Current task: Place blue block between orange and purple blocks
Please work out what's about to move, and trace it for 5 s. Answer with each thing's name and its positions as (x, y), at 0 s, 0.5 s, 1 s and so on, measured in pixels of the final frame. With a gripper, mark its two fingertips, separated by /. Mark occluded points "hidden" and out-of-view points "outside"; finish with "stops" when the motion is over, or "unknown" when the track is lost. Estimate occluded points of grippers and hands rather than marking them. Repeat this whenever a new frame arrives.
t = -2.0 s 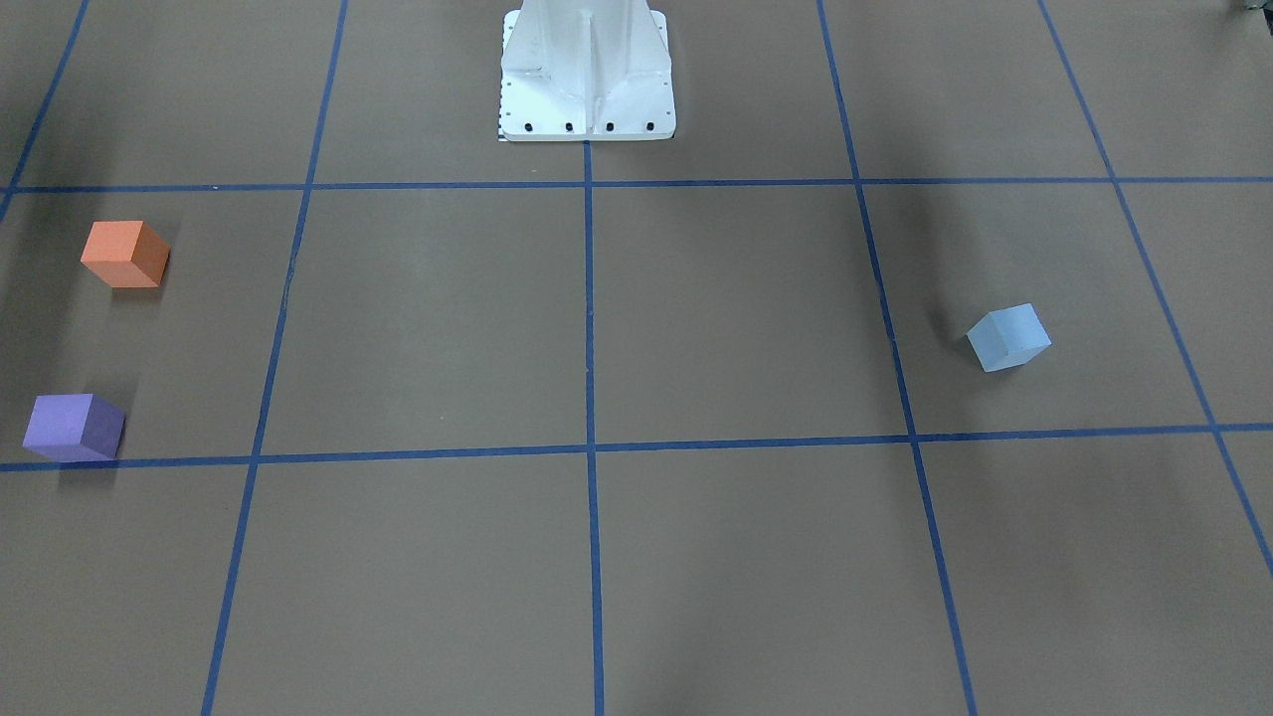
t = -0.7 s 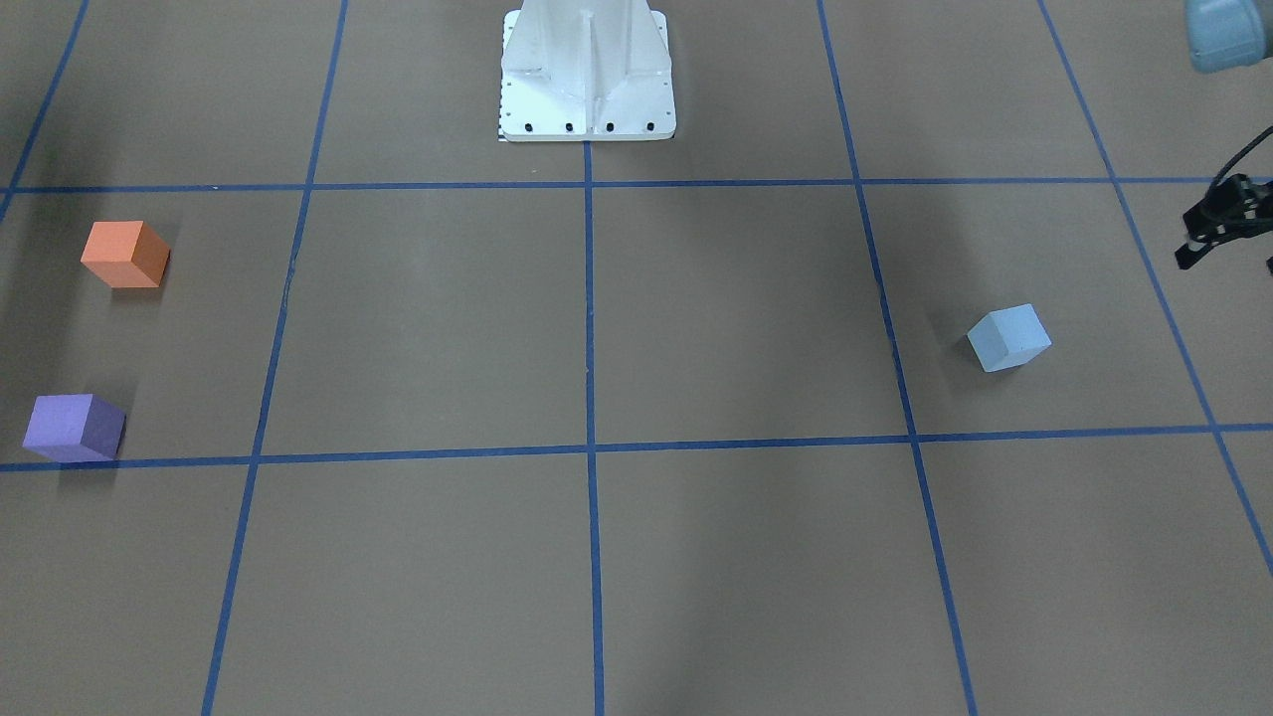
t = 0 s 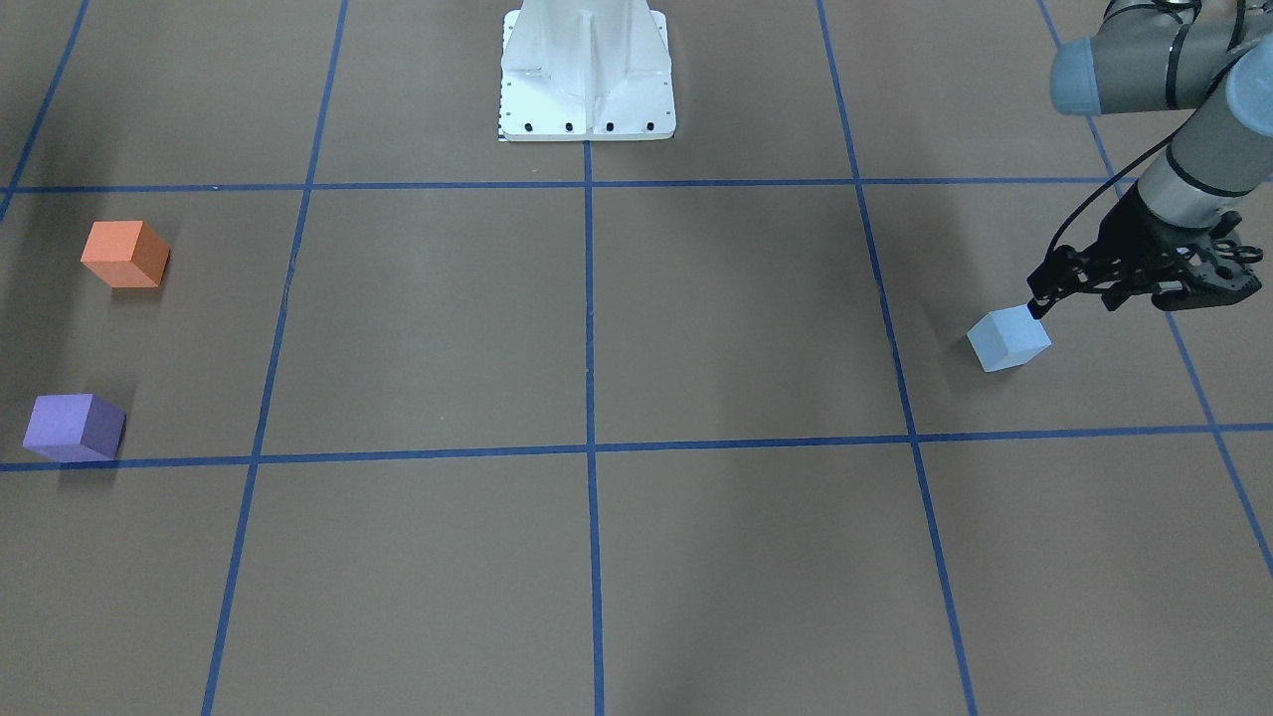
light blue block: (1008, 338) (1008, 338) (1008, 338) (945, 325) (868, 309) (755, 309) (618, 332) (601, 341) (584, 350) stops
robot's left gripper: (1104, 307)/(1035, 313) (1068, 321)/(1001, 329) (1052, 334)/(989, 340) (1027, 331)/(988, 334) (978, 306)/(936, 310) (768, 296)/(727, 303) (626, 334)/(586, 343) (603, 346)/(562, 352) (605, 352)/(564, 352) (615, 344)/(543, 342) (669, 339)/(593, 337)
robot's right gripper: outside outside outside outside outside outside outside outside (82, 198)/outside (144, 183)/(46, 183) (249, 171)/(149, 171)

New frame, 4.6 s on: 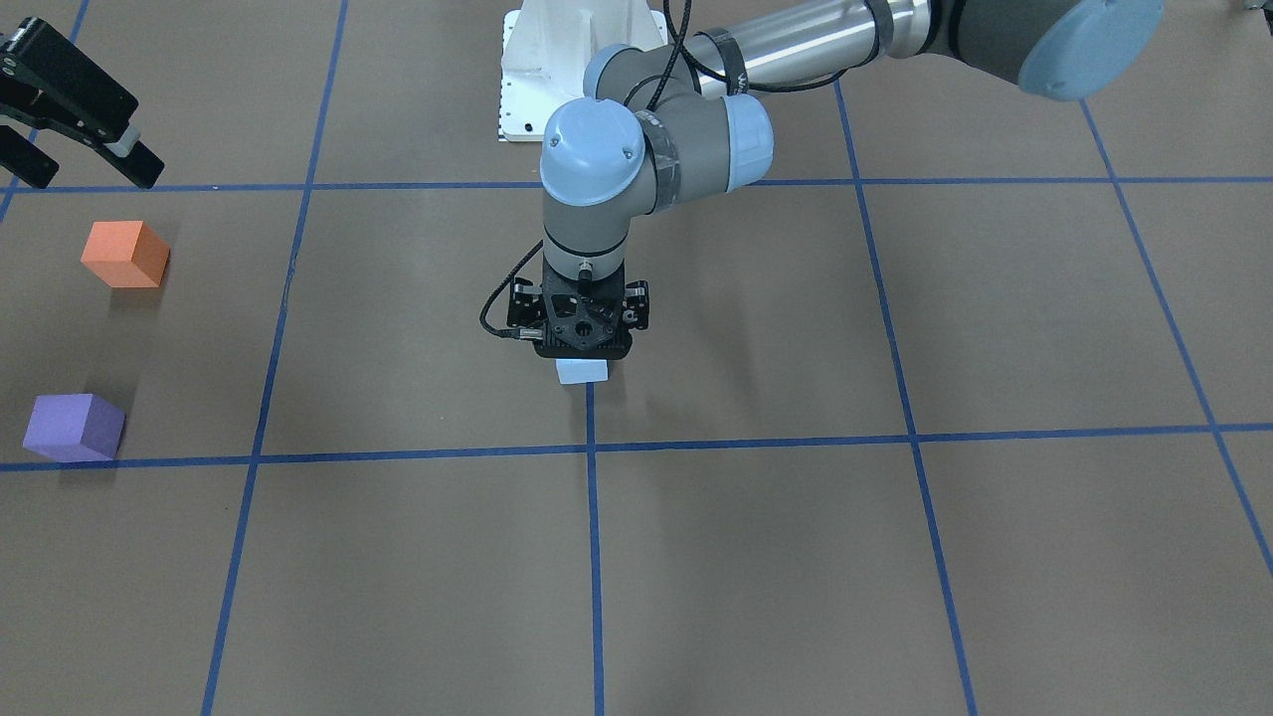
light blue block: (581, 350) (581, 350) (581, 350) (581, 350) (581, 350) (581, 350) (581, 350) (582, 351) (517, 293) (358, 247) (168, 259)
robot's left gripper: (616, 341)/(542, 338) (714, 342)/(639, 339) (889, 328)/(815, 322) (1005, 312)/(930, 306) (1071, 316)/(993, 307) (1077, 318)/(999, 308) (1080, 320)/(1001, 311) (1079, 320)/(1001, 311) (1080, 319)/(1002, 310) (1143, 318)/(1061, 305) outside/(1238, 300)
robot's right gripper: (159, 179)/(61, 180) (313, 172)/(211, 171) (549, 232)/(451, 232) (617, 309)/(535, 311) (616, 340)/(542, 344) (606, 342)/(535, 348) (609, 348)/(542, 357) (602, 352)/(555, 355) (584, 305)/(536, 305) (382, 228)/(326, 228) (201, 258)/(145, 261)

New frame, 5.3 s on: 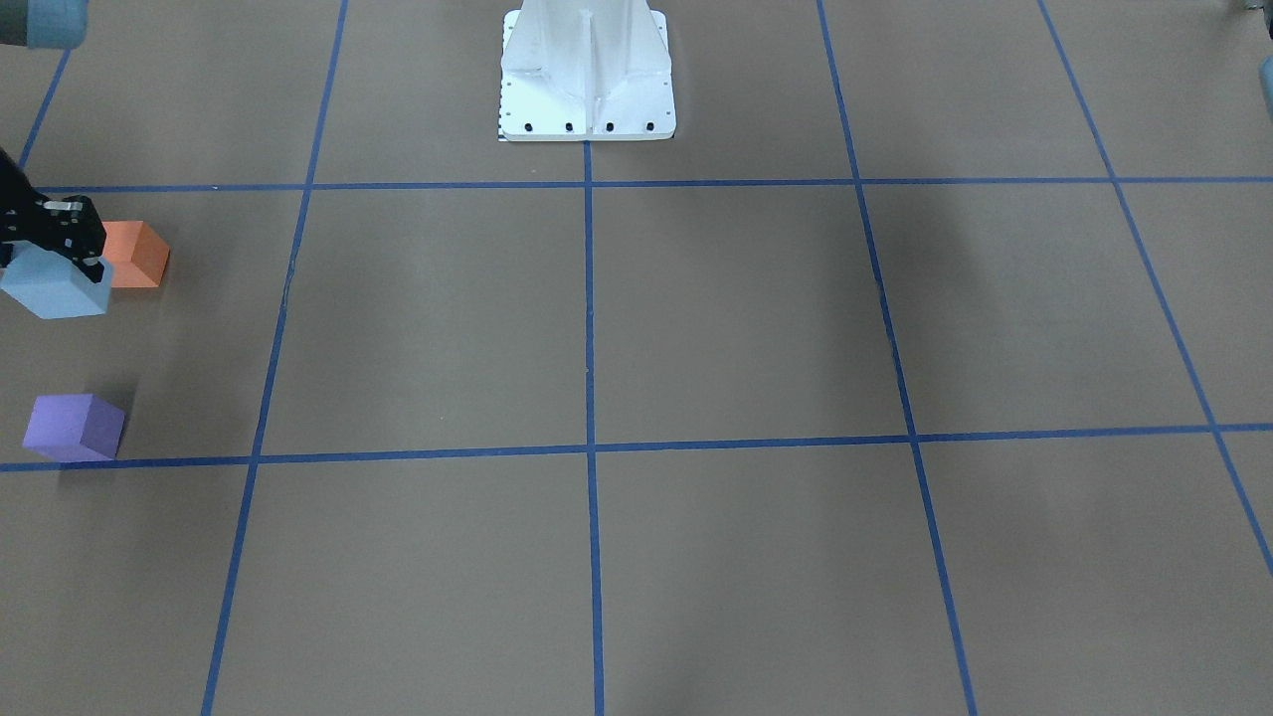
light blue block: (56, 280) (65, 296) (75, 312) (84, 324) (94, 324) (103, 324) stops
robot's right gripper: (102, 275)/(47, 280) (74, 306)/(19, 310) (95, 322)/(43, 325) (117, 322)/(68, 324) (123, 326)/(74, 328) (136, 323)/(89, 325) (134, 325)/(84, 327) (145, 318)/(67, 322) outside outside outside

